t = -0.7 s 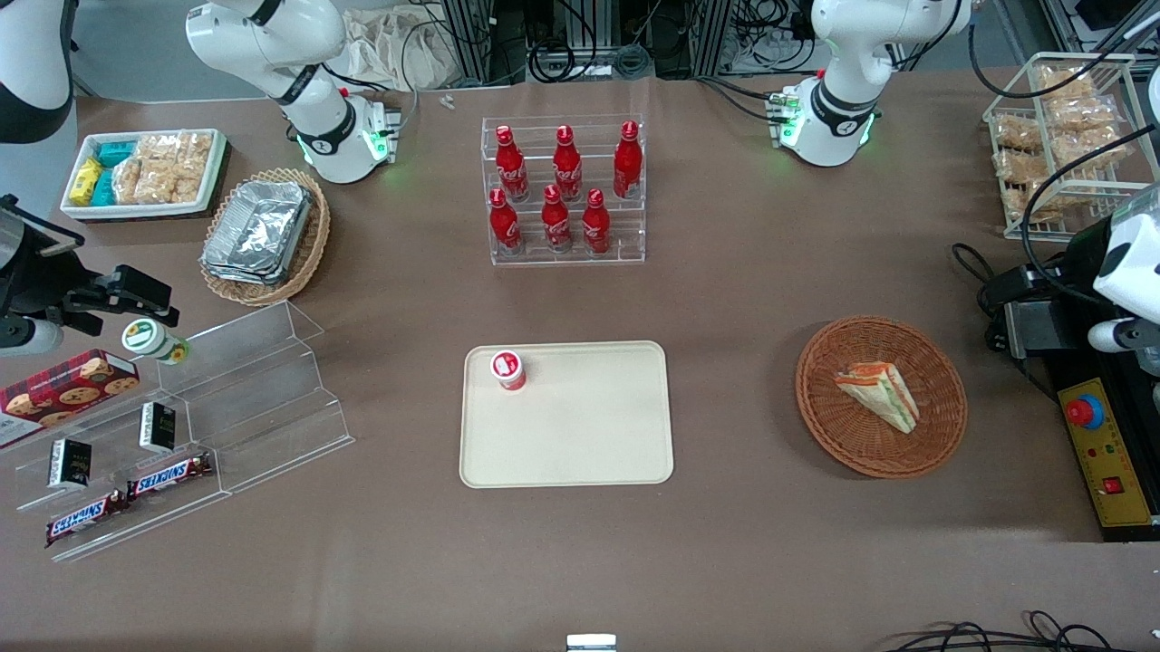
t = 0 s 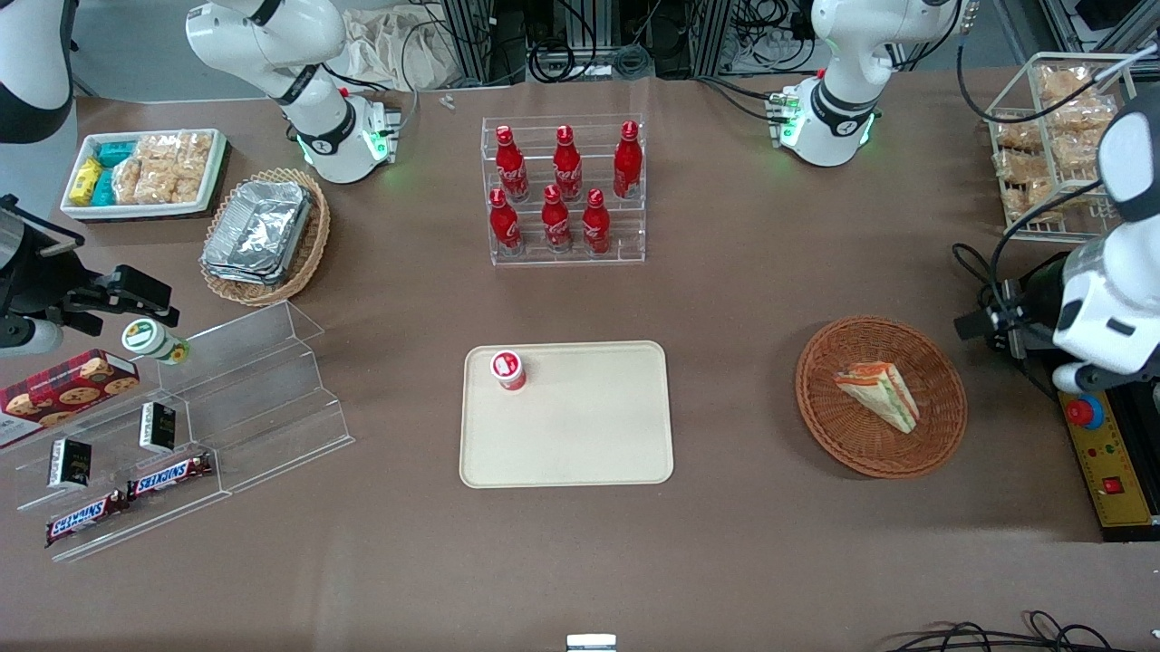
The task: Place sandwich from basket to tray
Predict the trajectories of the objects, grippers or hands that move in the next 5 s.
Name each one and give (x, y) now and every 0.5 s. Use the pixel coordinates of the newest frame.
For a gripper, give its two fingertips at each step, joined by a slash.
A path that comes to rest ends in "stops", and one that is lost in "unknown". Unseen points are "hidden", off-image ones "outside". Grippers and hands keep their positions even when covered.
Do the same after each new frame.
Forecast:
wrapped triangular sandwich: (879, 393) (879, 393) (879, 393) (879, 393) (879, 393) (881, 389) (905, 385) (887, 383) (790, 381) (710, 396) (629, 411)
gripper: (960, 334)/(1024, 315) (913, 397)/(951, 358) (894, 417)/(919, 372) (881, 409)/(904, 366) (871, 402)/(894, 361) (877, 395)/(887, 377) (895, 384)/(902, 376) (915, 376)/(925, 370) (735, 355)/(747, 353) (637, 396)/(647, 396) (627, 399)/(637, 399)

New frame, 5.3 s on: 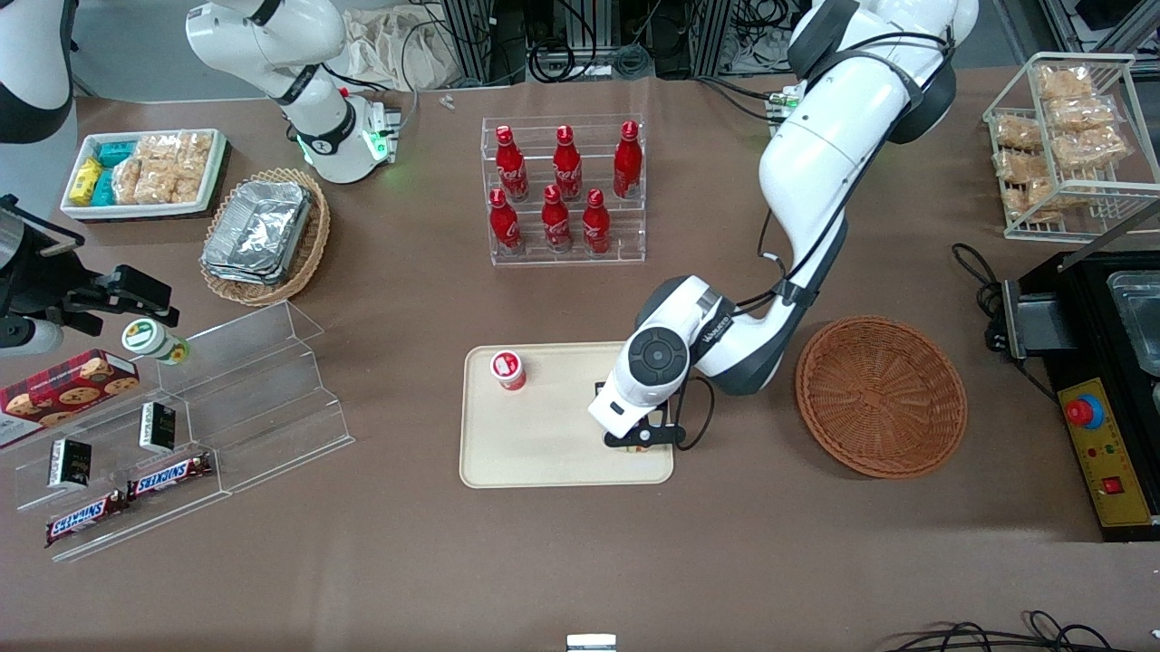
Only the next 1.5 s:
gripper: (622, 400)/(642, 399) (630, 418)/(681, 411) (763, 407)/(822, 391) (898, 350)/(960, 332)

